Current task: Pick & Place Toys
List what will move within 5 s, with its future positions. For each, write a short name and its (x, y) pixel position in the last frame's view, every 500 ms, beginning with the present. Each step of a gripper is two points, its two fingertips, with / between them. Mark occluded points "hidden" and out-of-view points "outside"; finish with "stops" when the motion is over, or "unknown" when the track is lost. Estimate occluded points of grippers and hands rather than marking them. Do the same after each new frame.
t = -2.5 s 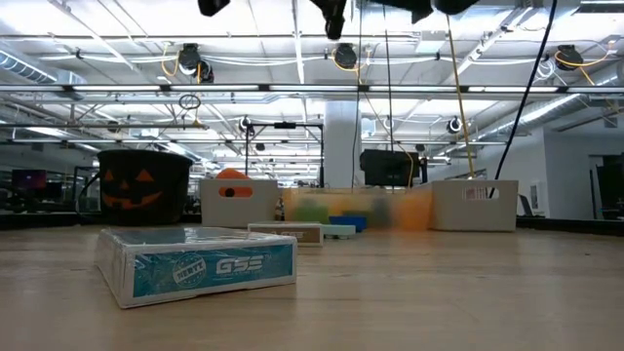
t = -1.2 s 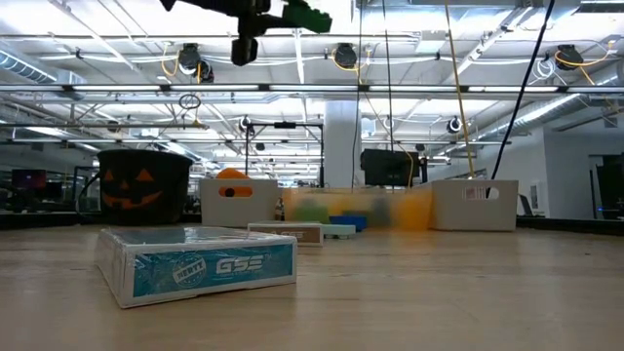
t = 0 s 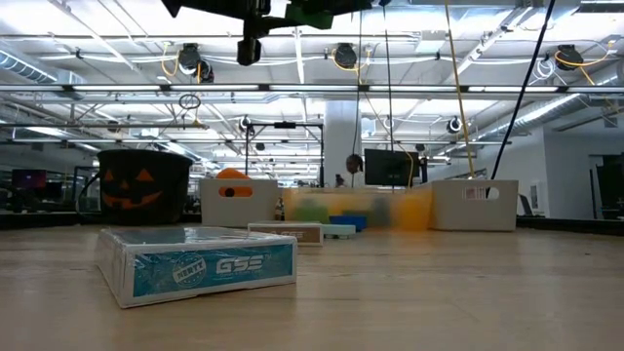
green toy block: (309, 13) (312, 12) (315, 11) (327, 51) (344, 110) (342, 170) (344, 194) hidden hidden hidden hidden
robot's left gripper: (306, 22)/(308, 4) (307, 18)/outside (309, 15)/outside (302, 24)/outside (300, 1)/outside (301, 1)/outside (301, 5)/outside (301, 6)/outside (301, 8)/outside (301, 7)/outside outside
robot's right gripper: (305, 13)/(318, 16) (309, 17)/(319, 18) (313, 18)/(321, 19) (328, 24)/(337, 25) (344, 108)/(350, 111) (342, 171)/(347, 171) (342, 184)/(349, 185) (343, 199)/(351, 200) (330, 171)/(344, 176) (318, 39)/(327, 60) outside

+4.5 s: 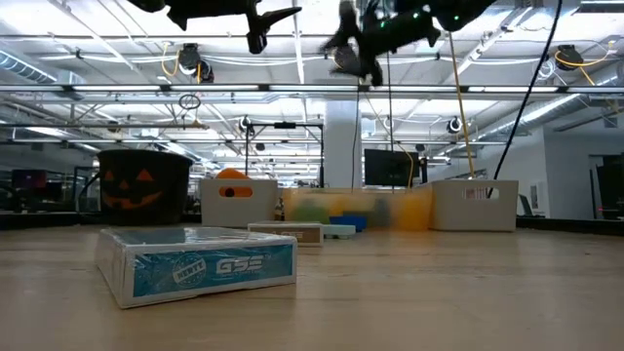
robot's left gripper: (301, 8)/outside outside outside outside outside outside (312, 13)/outside (317, 80)/(349, 31) (314, 84)/(348, 32) (310, 97)/(355, 35) (309, 157)/(365, 97)
robot's right gripper: (318, 51)/(329, 70) outside outside outside outside outside outside/(423, 36) outside/(426, 37) stops

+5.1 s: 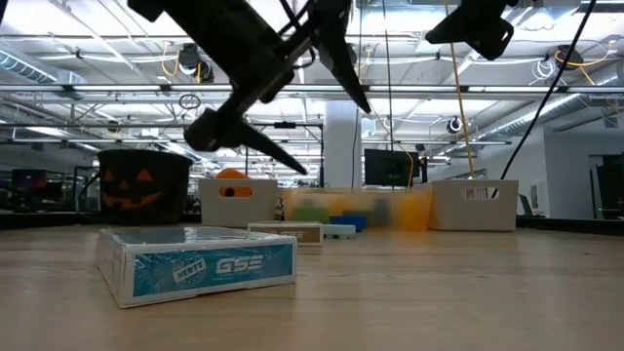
brown and white card box: (285, 234) (285, 234) (285, 234) (275, 234) (226, 233) (177, 232) (147, 232) stops
robot's left gripper: (309, 171)/(367, 113) (270, 200)/(337, 156) (256, 200)/(321, 167) (263, 212)/(329, 178) (245, 226)/(315, 198) (168, 211)/(239, 202) (140, 180)/(211, 176) (115, 197)/(192, 199) (107, 199)/(183, 205) (104, 208)/(180, 216) (103, 223)/(181, 233)
robot's right gripper: outside/(429, 41) (462, 38)/(451, 88) (465, 34)/(453, 88) (464, 34)/(453, 88) (463, 31)/(452, 86) (464, 31)/(452, 85) (464, 31)/(451, 85) (463, 32)/(451, 86) (463, 32)/(451, 86) (464, 35)/(452, 88) (465, 37)/(454, 90)

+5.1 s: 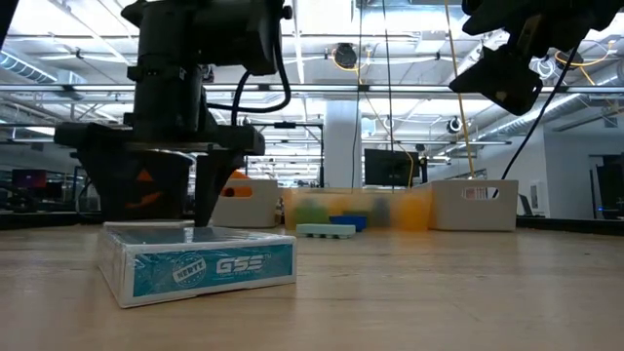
brown and white card box: (149, 233) (164, 234) (165, 234) (172, 225) (190, 155) (258, 11) hidden hidden hidden hidden hidden
robot's left gripper: (113, 225)/(189, 232) (124, 228)/(202, 231) (114, 240)/(194, 247) (132, 235)/(191, 241) (156, 174)/(192, 172) (254, 7)/outside outside outside outside outside outside
robot's right gripper: (465, 37)/(453, 90) (465, 37)/(453, 90) (465, 37)/(453, 90) (466, 38)/(452, 89) outside/(431, 29) outside outside outside outside outside outside

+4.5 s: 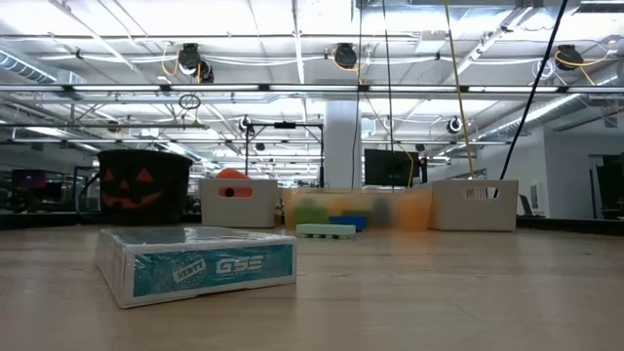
brown and white card box: hidden hidden hidden (338, 14) (366, 45) (382, 69) (408, 102) (428, 136) (432, 161) (435, 180) (438, 189)
robot's left gripper: outside outside outside outside (293, 13)/outside (277, 43)/(280, 9) (266, 46)/(266, 14) (261, 53)/(261, 21) stops
robot's right gripper: outside outside outside outside (375, 37)/(378, 40) (391, 60)/(396, 62) (401, 93)/(406, 94) (427, 117)/(432, 117) (435, 148)/(440, 148) (437, 175)/(443, 175) (437, 178)/(442, 178)

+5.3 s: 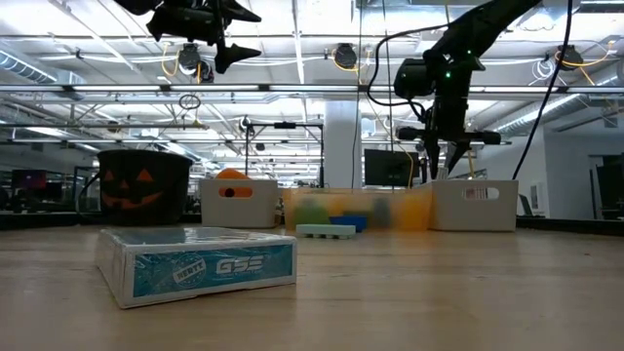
robot's left gripper: (261, 53)/(261, 20) (261, 53)/(261, 20) (261, 53)/(261, 20) (261, 53)/(261, 20) (261, 53)/(261, 20) (261, 53)/(261, 20) (261, 63)/(260, 26) (274, 62)/(280, 19) (271, 55)/(285, 11) (264, 30)/outside (241, 4)/outside
robot's right gripper: (436, 178)/(443, 178) (433, 177)/(440, 178) (435, 181)/(442, 181) (430, 179)/(439, 180) (425, 178)/(439, 180) (411, 162)/(424, 165) (349, 90)/(356, 100) (318, 38)/(320, 54) (322, 98)/(324, 104) (298, 138)/(308, 150) (302, 189)/(321, 194)

